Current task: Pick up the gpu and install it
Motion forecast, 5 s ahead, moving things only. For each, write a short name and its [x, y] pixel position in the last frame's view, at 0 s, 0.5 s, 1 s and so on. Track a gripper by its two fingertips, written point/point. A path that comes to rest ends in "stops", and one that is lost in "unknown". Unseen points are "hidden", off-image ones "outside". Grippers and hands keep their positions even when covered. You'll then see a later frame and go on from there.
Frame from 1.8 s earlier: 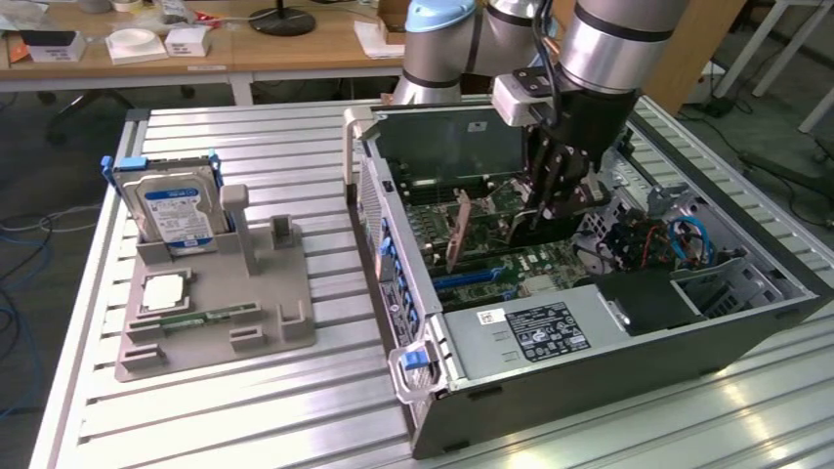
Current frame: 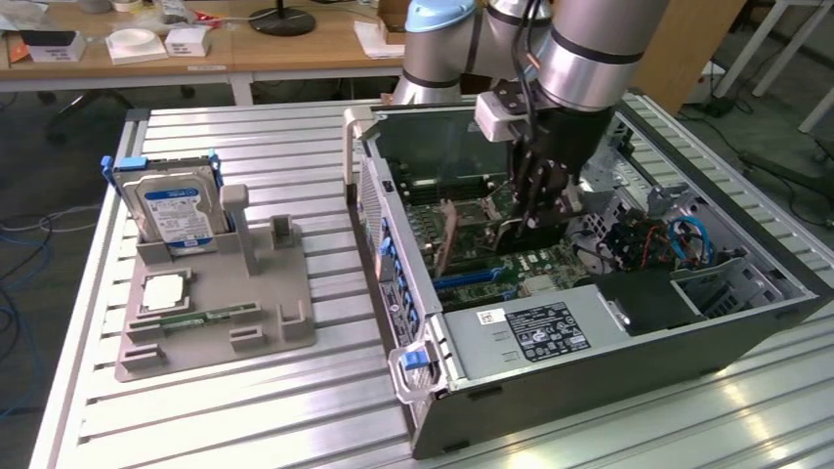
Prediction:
black graphics card: [500, 240] [496, 243] [492, 246] [487, 249] [483, 251] [479, 253] [475, 255] stops
gripper: [518, 226]/[524, 236] [510, 231]/[516, 241] [504, 236]/[509, 246] [501, 240]/[507, 250] [496, 240]/[501, 249] [491, 242]/[496, 252] [485, 245]/[490, 255] [483, 246]/[488, 256] stops

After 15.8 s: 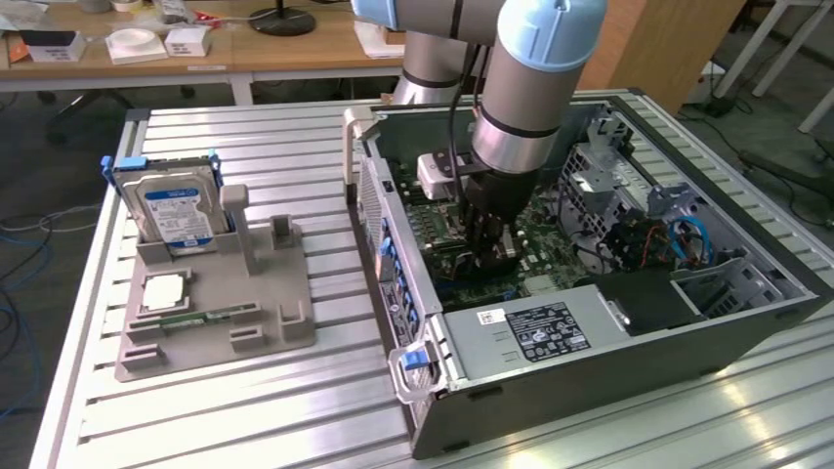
gripper: [469, 263]/[474, 273] [468, 261]/[475, 275] [467, 258]/[476, 276] [468, 256]/[477, 274] [470, 252]/[478, 271] [471, 249]/[480, 267] [473, 245]/[482, 263] [474, 244]/[482, 261] [477, 250]/[479, 255] stops

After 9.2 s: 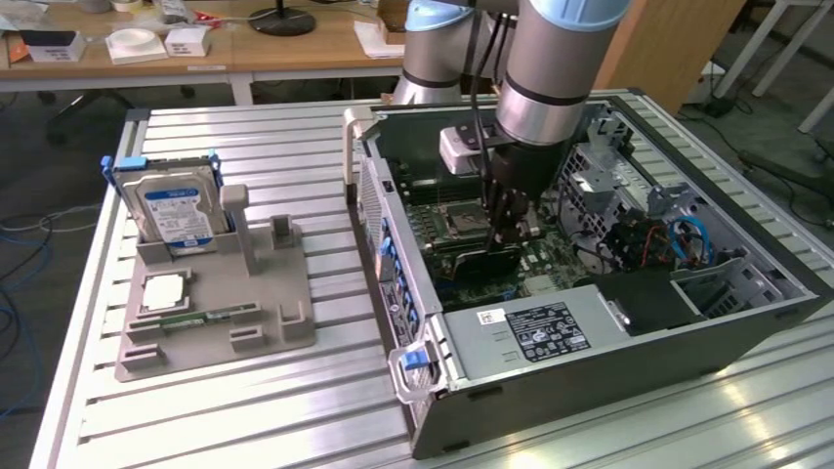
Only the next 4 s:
gripper: [493, 249]/[493, 249] [485, 250]/[485, 250] [475, 252]/[475, 252] [465, 253]/[465, 254] [456, 255]/[456, 255] [446, 256]/[447, 257] [443, 257]/[443, 257] [436, 260]/[436, 261] [435, 259]/[435, 259]

